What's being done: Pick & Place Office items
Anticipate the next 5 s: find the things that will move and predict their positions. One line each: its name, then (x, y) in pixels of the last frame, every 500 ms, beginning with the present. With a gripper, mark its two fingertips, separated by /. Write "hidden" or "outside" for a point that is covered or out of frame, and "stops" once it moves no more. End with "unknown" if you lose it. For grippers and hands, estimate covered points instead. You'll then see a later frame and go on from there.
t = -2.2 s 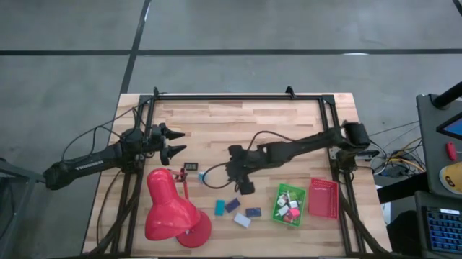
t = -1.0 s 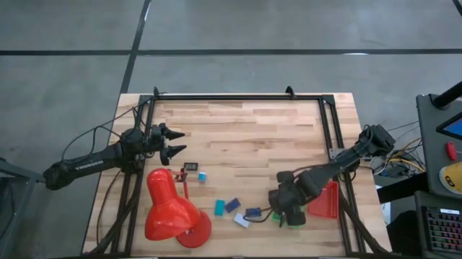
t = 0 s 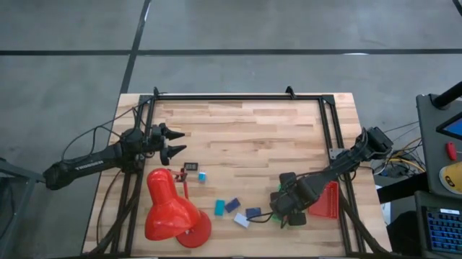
robot's right gripper: (287, 207)/(285, 196) (287, 208)/(284, 196) (262, 193)/(261, 180) (236, 176)/(239, 163) (232, 172)/(234, 161) (214, 177)/(216, 166) (204, 178)/(207, 168) (201, 179)/(203, 169) stops

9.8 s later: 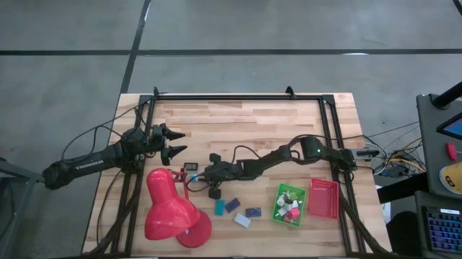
robot's right gripper: (199, 178)/(199, 176) (199, 178)/(199, 176) (201, 178)/(201, 177) (204, 177)/(204, 175) (210, 174)/(210, 173) (238, 161)/(238, 161) (256, 151)/(256, 151) (254, 157)/(254, 150) (257, 163)/(257, 152) stops

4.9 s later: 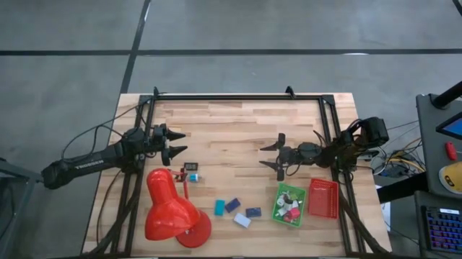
small black box: (191, 166) (191, 166) (191, 166) (191, 166) (191, 166) (191, 166) (191, 166) (192, 167) (193, 166) (197, 164) (202, 164)
robot's left gripper: (185, 136)/(187, 147) (185, 135)/(187, 147) (187, 139)/(187, 153) (189, 145)/(189, 157) (191, 151)/(190, 164) (197, 164)/(193, 176) (195, 168)/(190, 181) (195, 169)/(191, 181) (196, 169)/(192, 181) (200, 166)/(195, 178) (208, 164)/(203, 177)

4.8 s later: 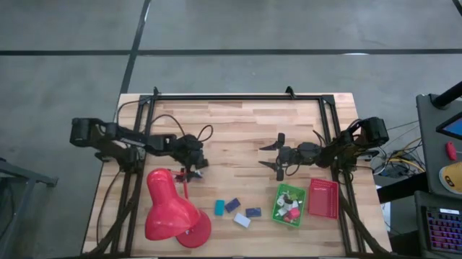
blue and white charger: (196, 174) (196, 174) (197, 174) (197, 175) (197, 175) (196, 174) (197, 174) (201, 172) (212, 167) (227, 165) (239, 171)
robot's left gripper: (205, 165)/(201, 178) (208, 161)/(203, 174) (198, 168)/(193, 181) (199, 169)/(194, 182) (203, 169)/(199, 181) (201, 170)/(197, 180) (199, 171)/(197, 177) (202, 170)/(200, 176) (218, 165)/(215, 171) (230, 161)/(228, 168) (244, 170)/(241, 176)

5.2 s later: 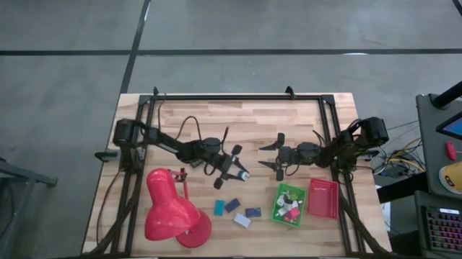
blue and white charger: (243, 176) (255, 179) (260, 186) (265, 193) (276, 199) (278, 204) (272, 206) (274, 210) (276, 214) stops
robot's left gripper: (249, 173)/(245, 180) (260, 178)/(257, 185) (265, 185)/(262, 192) (271, 192)/(267, 198) (279, 196)/(276, 204) (283, 201)/(280, 208) (277, 206)/(273, 212) (281, 210)/(277, 216) (283, 215)/(279, 221) stops

